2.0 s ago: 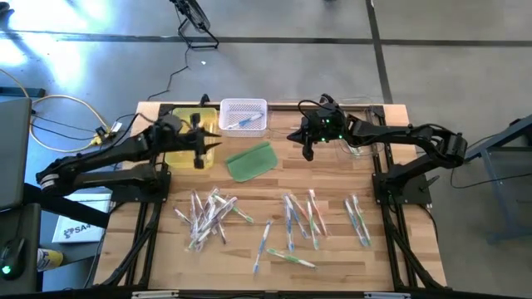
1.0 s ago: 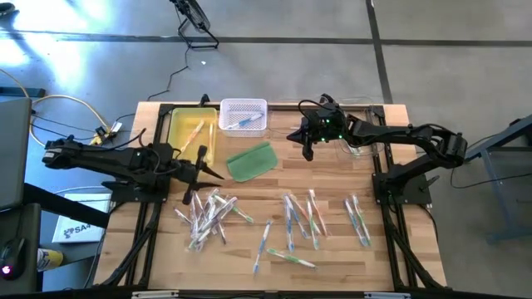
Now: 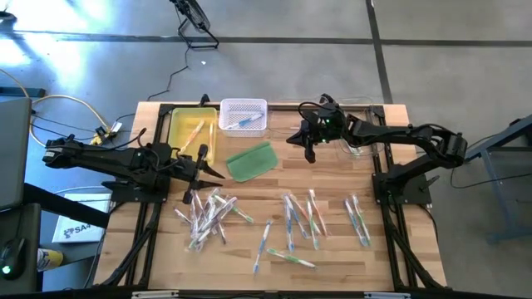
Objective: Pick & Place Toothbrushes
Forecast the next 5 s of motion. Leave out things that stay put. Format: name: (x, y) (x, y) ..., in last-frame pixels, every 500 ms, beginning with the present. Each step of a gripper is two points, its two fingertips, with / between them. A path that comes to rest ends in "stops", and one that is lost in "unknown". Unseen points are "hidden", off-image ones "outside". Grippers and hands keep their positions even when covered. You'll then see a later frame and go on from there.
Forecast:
robot's left gripper: (225, 179)/(223, 185) (226, 177)/(224, 183) (226, 176)/(224, 182) (223, 182)/(222, 186) (222, 184)/(222, 188) (224, 168)/(224, 173) (224, 163)/(224, 168) (224, 163)/(224, 168) (224, 176)/(223, 181) (208, 190)/(210, 192) (218, 193)/(220, 196)
robot's right gripper: (286, 141)/(286, 141) (286, 141)/(286, 141) (286, 141)/(286, 141) (286, 141)/(286, 141) (286, 141)/(286, 141) (286, 140)/(286, 140) (282, 140)/(282, 140) (280, 147)/(280, 147) (278, 155)/(278, 155) (279, 148)/(279, 148) (284, 141)/(284, 141)

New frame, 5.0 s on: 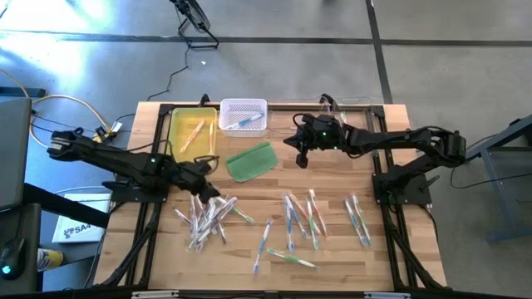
robot's left gripper: (218, 193)/(220, 196) (220, 195)/(222, 198) (217, 195)/(217, 195) (212, 199)/(213, 199) (208, 199)/(209, 200) (193, 195)/(201, 200) (189, 201)/(198, 204) (192, 196)/(201, 199) stops

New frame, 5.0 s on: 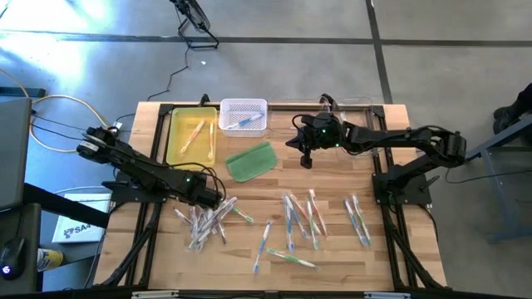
pink wrapped toothbrush: (209, 218) (208, 217) (208, 217) (206, 216) (201, 214) (209, 205) (220, 192) (236, 168) (262, 127) (275, 115) (277, 114)
orange wrapped toothbrush: (205, 210) (205, 210) (205, 210) (203, 210) (197, 211) (199, 208) (202, 199) (203, 191) stops
green wrapped toothbrush: (204, 229) (203, 229) (203, 229) (200, 228) (191, 226) stops
robot's left gripper: (195, 199)/(203, 201) (194, 199)/(203, 201) (196, 200)/(205, 202) (199, 200)/(202, 201) (205, 197)/(207, 198) (220, 182)/(221, 183) (236, 163)/(237, 165) (244, 146)/(245, 148) (269, 120)/(270, 121) (283, 112)/(283, 114) (286, 113)/(285, 115)

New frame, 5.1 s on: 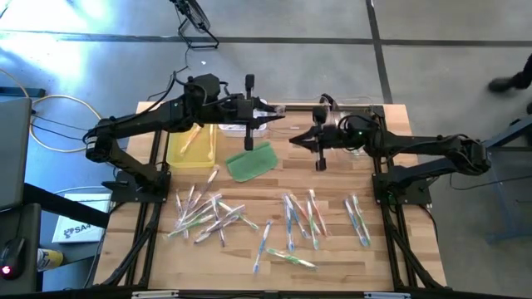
pink wrapped toothbrush: (277, 114) (281, 118) (285, 123) (288, 126) (288, 127) (287, 128) (287, 129) (286, 128) (285, 128) (285, 125) (291, 112)
robot's left gripper: (285, 113)/(285, 115) (286, 116)/(286, 118) (295, 122)/(295, 124) (297, 124)/(296, 126) (296, 126)/(295, 128) (296, 123)/(295, 131) (296, 119)/(294, 135) (296, 119)/(294, 136) (283, 127)/(280, 142) (253, 123)/(252, 140) (234, 144)/(234, 160)
robot's right gripper: (290, 141)/(290, 140) (291, 137)/(291, 123) (284, 135)/(286, 120) (284, 130)/(285, 125) (284, 130)/(284, 129) (283, 130)/(283, 130) (283, 130)/(283, 130) (283, 128)/(283, 128) (283, 128)/(283, 127) (283, 125)/(283, 124) (288, 113)/(289, 112)

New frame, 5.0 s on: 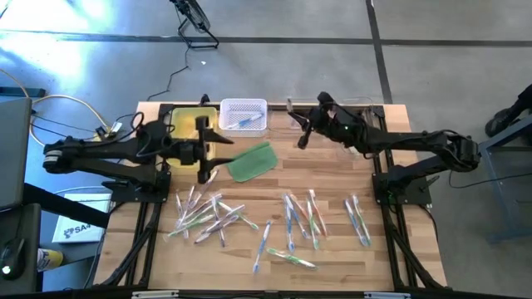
pink wrapped toothbrush: (291, 112) (293, 112) (294, 111) (296, 113) (299, 119) (297, 125) stops
robot's left gripper: (234, 144)/(234, 160) (231, 162)/(229, 178) (229, 171)/(226, 186) (229, 171)/(226, 186) (229, 171)/(227, 186) (229, 171)/(226, 186) (229, 171)/(226, 186) (230, 173)/(227, 187) (230, 174)/(227, 189) (233, 164)/(231, 180) (240, 167)/(239, 182)
robot's right gripper: (288, 113)/(289, 112) (283, 109)/(283, 108) (289, 111)/(289, 110) (296, 116)/(296, 115) (297, 118)/(298, 116) (294, 118)/(296, 112) (291, 122)/(291, 122) (303, 131)/(303, 131) (307, 134)/(307, 134) stops

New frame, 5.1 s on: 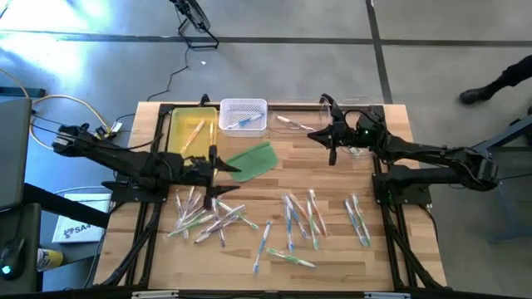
robot's left gripper: (242, 172)/(241, 187) (248, 185)/(248, 200) (209, 196)/(216, 206) (185, 214)/(196, 221) (181, 215)/(190, 222) (181, 213)/(190, 220) (176, 213)/(185, 220) stops

